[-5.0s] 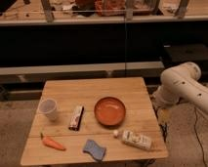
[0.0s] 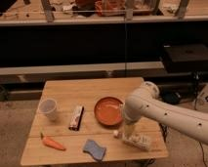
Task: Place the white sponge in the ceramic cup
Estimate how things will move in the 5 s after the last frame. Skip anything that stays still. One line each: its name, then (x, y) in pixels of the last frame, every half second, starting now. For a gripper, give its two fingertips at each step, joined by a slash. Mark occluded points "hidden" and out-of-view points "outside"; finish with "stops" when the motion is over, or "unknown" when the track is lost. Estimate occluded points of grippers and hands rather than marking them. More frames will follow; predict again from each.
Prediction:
robot gripper: (126, 138)/(122, 119) (124, 139)/(119, 120) (122, 140)/(115, 121) (120, 141)/(112, 122) (118, 142)/(109, 123) (116, 144)/(105, 124) (114, 145)/(102, 124) (113, 146)/(99, 125) (111, 147)/(95, 126) (109, 148)/(92, 127) (107, 149)/(88, 128)

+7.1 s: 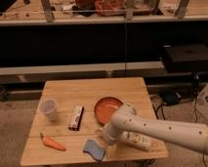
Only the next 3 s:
robot gripper: (109, 159)/(96, 132) (107, 160)/(96, 132) (106, 161)/(95, 133) (104, 163)/(95, 134) (103, 164)/(95, 135) (101, 165)/(94, 136) (100, 165)/(94, 136)

